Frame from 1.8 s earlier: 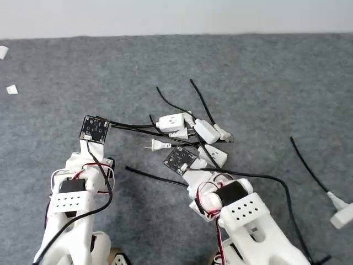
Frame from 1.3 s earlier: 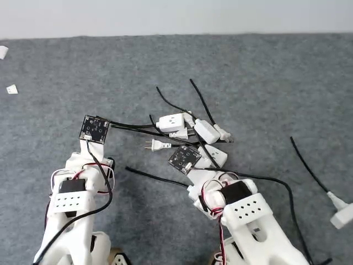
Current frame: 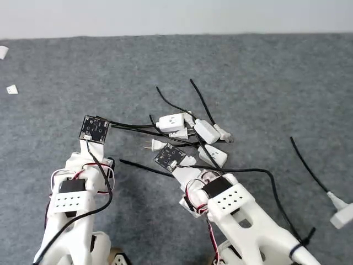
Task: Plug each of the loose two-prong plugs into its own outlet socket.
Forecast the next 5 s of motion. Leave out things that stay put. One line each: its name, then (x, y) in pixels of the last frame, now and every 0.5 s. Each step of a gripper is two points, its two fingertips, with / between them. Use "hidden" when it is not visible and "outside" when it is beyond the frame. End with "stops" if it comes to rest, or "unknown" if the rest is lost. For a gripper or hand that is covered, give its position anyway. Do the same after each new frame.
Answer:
white outlet socket with black cord: (195, 186) (198, 184) (199, 183) (200, 180) (193, 188) (175, 211) (186, 200) stops
right gripper: (189, 189)/(197, 178) (206, 181)/(216, 172) (205, 182)/(215, 172) (198, 185)/(207, 175) (194, 194)/(202, 182) (188, 214)/(192, 200) (194, 213)/(201, 188) (192, 210)/(202, 186) (188, 207)/(201, 183) stops

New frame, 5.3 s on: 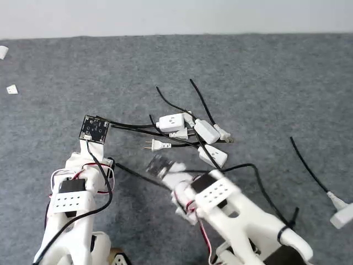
white outlet socket with black cord: (186, 200) (198, 181) (204, 170) (201, 175) (199, 181) (197, 186) (196, 190) (198, 186) (199, 183) stops
left gripper: (98, 161)/(106, 162) (98, 161)/(106, 162) (98, 161)/(106, 162) (98, 161)/(106, 162) (98, 161)/(106, 162) (98, 161)/(106, 162) (98, 161)/(106, 162) (98, 161)/(106, 162) (103, 162)/(111, 163) (128, 165)/(137, 167) (166, 168)/(175, 170)
right gripper: (185, 205)/(199, 187) (194, 188)/(209, 172) (198, 178)/(214, 164) (195, 185)/(210, 169) (192, 192)/(206, 176) (192, 193)/(204, 179) (193, 193)/(203, 182) (192, 190)/(201, 179) (191, 188)/(200, 178) (213, 181)/(221, 176) (233, 175)/(240, 174)

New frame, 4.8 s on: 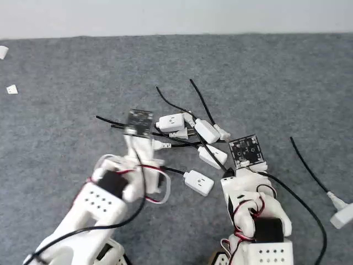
white outlet socket with black cord: (199, 183) (199, 183) (198, 180) (197, 176) (198, 174) (194, 164) (187, 157) (179, 155) (172, 154) (171, 154) (170, 157)
left gripper: (143, 167)/(152, 169) (181, 172)/(190, 174) (185, 175)/(193, 176) (185, 173)/(193, 173) (189, 172)/(196, 173) (185, 163)/(192, 162) (178, 157)/(186, 153) (172, 155)/(180, 151) (166, 153)/(174, 148) (166, 152)/(173, 146) (165, 156)/(173, 151)
right gripper: (227, 177)/(234, 174) (241, 175)/(248, 174) (248, 173)/(255, 173) (247, 169)/(254, 169) (246, 169)/(253, 169) (245, 169)/(252, 168) (244, 168)/(251, 168) (242, 168)/(249, 167) stops

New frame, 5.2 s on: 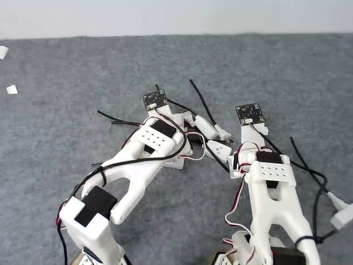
white outlet socket with black cord: (169, 159) (155, 171) (143, 172) (132, 171) (127, 171) (127, 171) (127, 171) (127, 171) (127, 171) (130, 169) (131, 166)
left gripper: (164, 158)/(172, 155) (152, 169)/(159, 167) (139, 172)/(146, 168) (127, 173)/(134, 167) (121, 174)/(128, 166) (120, 174)/(126, 166) (119, 174)/(125, 165) (117, 167)/(126, 154) (116, 172)/(127, 155) (118, 171)/(128, 156) (119, 169)/(129, 156)
right gripper: (240, 168)/(248, 167) (240, 168)/(248, 167) (240, 169)/(247, 167) (239, 169)/(246, 167) (237, 170)/(244, 168) (235, 171)/(241, 168) stops

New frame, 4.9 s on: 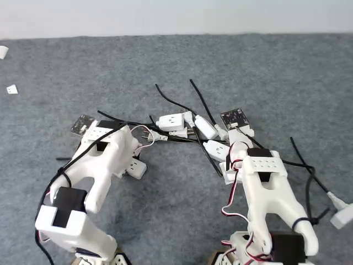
white outlet socket with black cord: (132, 167) (126, 163) (119, 158) (112, 148) (109, 135) (120, 147) (126, 153) stops
left gripper: (120, 171)/(129, 156) (114, 165)/(127, 156) (109, 159)/(124, 156) (102, 144)/(121, 145) (99, 126)/(120, 126) (102, 126)/(127, 127) (106, 132)/(131, 130) (110, 133)/(131, 128) (113, 125)/(130, 120) (116, 121)/(126, 118) (117, 119)/(123, 118)

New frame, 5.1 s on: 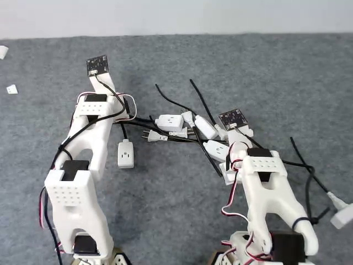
white outlet socket with black cord: (126, 153) (125, 153) (121, 148) (118, 148) (116, 156) (117, 130) (118, 133) (121, 145) (124, 146) stops
left gripper: (117, 119)/(123, 118) (119, 118)/(125, 117) (116, 111)/(122, 110) (113, 114)/(119, 113) (109, 129)/(116, 128) (112, 110)/(119, 110) (113, 115)/(120, 115) (111, 145)/(133, 144) (94, 144)/(125, 141) (98, 136)/(124, 133) (112, 141)/(133, 137)

